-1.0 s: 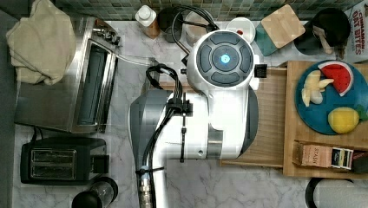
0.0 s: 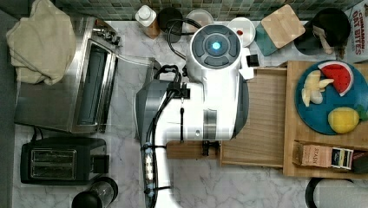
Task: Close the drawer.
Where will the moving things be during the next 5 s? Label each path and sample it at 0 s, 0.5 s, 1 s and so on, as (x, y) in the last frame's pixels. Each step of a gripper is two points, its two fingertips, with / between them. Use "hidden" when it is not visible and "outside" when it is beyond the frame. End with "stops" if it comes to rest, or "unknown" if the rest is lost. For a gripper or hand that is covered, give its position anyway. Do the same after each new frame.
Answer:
wooden drawer: (255, 116) (255, 116) (255, 116) (255, 116) (255, 116) (255, 116) (255, 116) (257, 116) (268, 117) (297, 117) (308, 118)
gripper: (207, 88)/(203, 84) (206, 88)/(201, 86) (200, 103)/(195, 101) (193, 100)/(188, 98) (197, 106)/(192, 105) (196, 105)/(192, 104) (201, 107)/(196, 106) (205, 107)/(200, 106) (216, 108)/(211, 108) (246, 111)/(242, 110) (266, 112)/(261, 112)

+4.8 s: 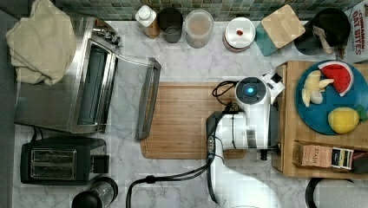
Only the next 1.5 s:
gripper: (262, 111)/(257, 111) (268, 114)/(263, 114) stops

